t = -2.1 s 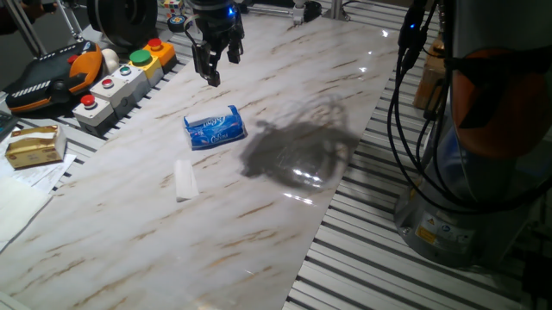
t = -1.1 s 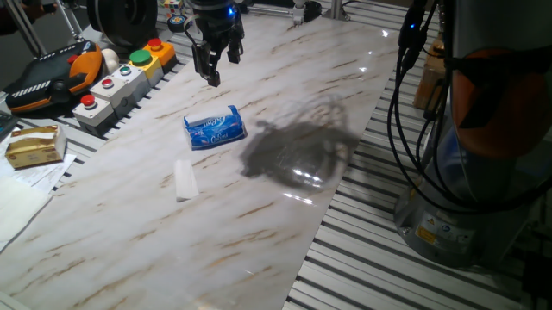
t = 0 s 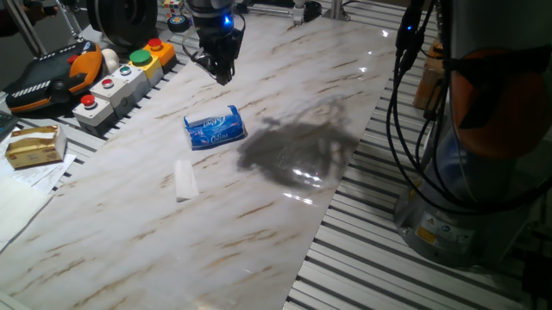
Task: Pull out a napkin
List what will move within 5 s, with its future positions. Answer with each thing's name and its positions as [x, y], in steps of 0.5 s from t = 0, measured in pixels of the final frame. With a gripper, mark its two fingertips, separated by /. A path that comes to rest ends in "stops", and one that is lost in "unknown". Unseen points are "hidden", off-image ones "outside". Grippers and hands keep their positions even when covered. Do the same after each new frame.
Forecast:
gripper: [222, 81]/[227, 78] [224, 85]/[224, 85] [223, 90]/[223, 89] [221, 86]/[221, 86] [224, 85]/[224, 84] [226, 91]/[226, 91] [224, 94]/[224, 94] [219, 94]/[219, 94] stops

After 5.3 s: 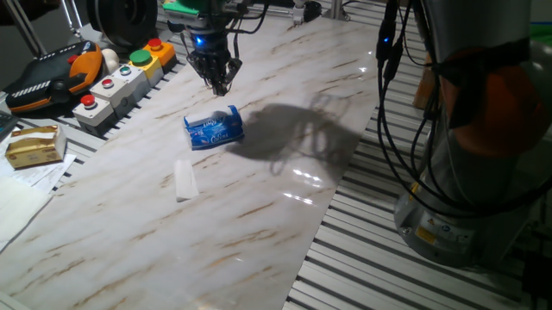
gripper: [220, 92]/[220, 92] [220, 92]/[220, 92] [216, 93]/[216, 93] [214, 96]/[214, 96] [212, 99]/[214, 100] [206, 99]/[215, 108] [206, 106]/[213, 113] [205, 108]/[214, 118] stops

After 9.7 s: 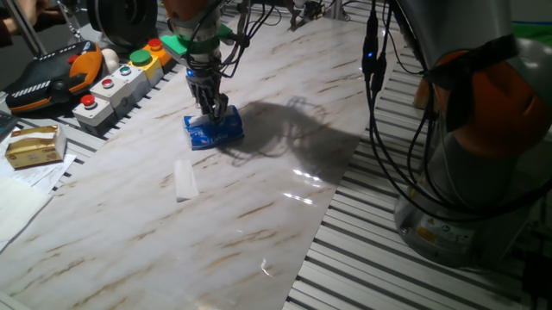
white paper napkin: [210, 121] [211, 120] [212, 119] [212, 118] [213, 117] [214, 115] [214, 112] [212, 108] [208, 104] [205, 107] [204, 116]
gripper: [206, 112]/[214, 119] [207, 112]/[214, 118] [208, 112]/[215, 118] [210, 113]/[214, 116] [211, 112]/[215, 114] [214, 111]/[215, 111] [216, 107]/[216, 107] [213, 95]/[213, 95] [207, 89]/[207, 89] [203, 87]/[203, 87] [200, 90]/[200, 90]

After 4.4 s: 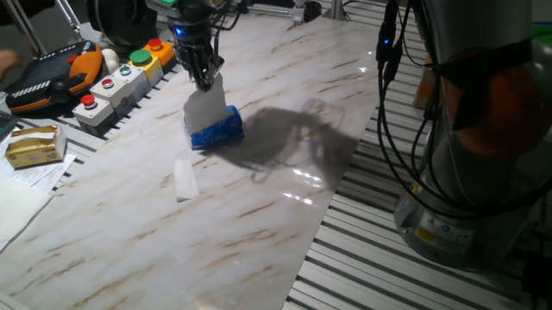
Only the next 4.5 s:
white paper napkin: [205, 105] [204, 115] [202, 124] [201, 133] [200, 142] [219, 168] [229, 170] stops
gripper: [204, 87]/[204, 87] [200, 89]/[200, 89] [197, 102]/[197, 102] [198, 113]/[199, 113] [198, 119]/[198, 119] [191, 123]/[205, 121] [191, 118]/[207, 116] [198, 95]/[212, 91] [208, 86]/[219, 83] [212, 84]/[221, 81]

